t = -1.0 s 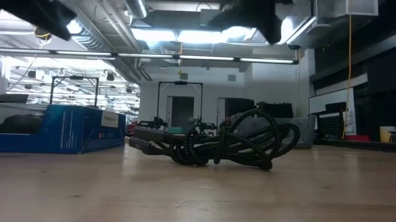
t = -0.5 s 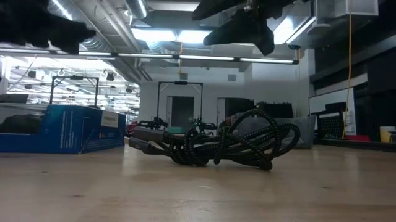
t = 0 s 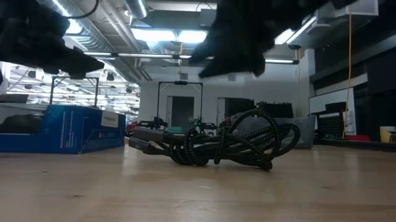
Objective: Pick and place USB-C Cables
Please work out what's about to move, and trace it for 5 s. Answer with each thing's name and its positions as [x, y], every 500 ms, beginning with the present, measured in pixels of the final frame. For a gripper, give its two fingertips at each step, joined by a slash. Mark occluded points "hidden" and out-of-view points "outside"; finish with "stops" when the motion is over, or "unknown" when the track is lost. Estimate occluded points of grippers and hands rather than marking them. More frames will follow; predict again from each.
black braided USB-C cable bundle: [216, 141] [220, 145] [226, 102] [231, 46] [240, 19] [257, 34] [273, 49] [278, 84] [282, 117] [282, 130] [282, 131]
robot's right gripper: [189, 56]/[198, 70] [220, 127]/[223, 138] [231, 166]/[240, 171] [214, 102]/[216, 102] [235, 14]/[238, 13] [271, 25]/[273, 24] [274, 52]/[276, 52] [271, 84]/[272, 84] [276, 112]/[278, 111] [262, 89]/[266, 91] [247, 25]/[253, 39]

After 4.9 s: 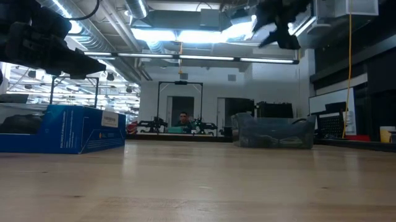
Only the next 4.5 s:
robot's right gripper: [250, 33]/[256, 46] [246, 17]/[249, 31] [252, 21]/[253, 35] [290, 44]/[291, 58] [303, 33]/[295, 50] [310, 52]/[301, 66] [319, 39]/[307, 55] [335, 30]/[317, 47] [335, 34]/[317, 44] [334, 38]/[315, 49]

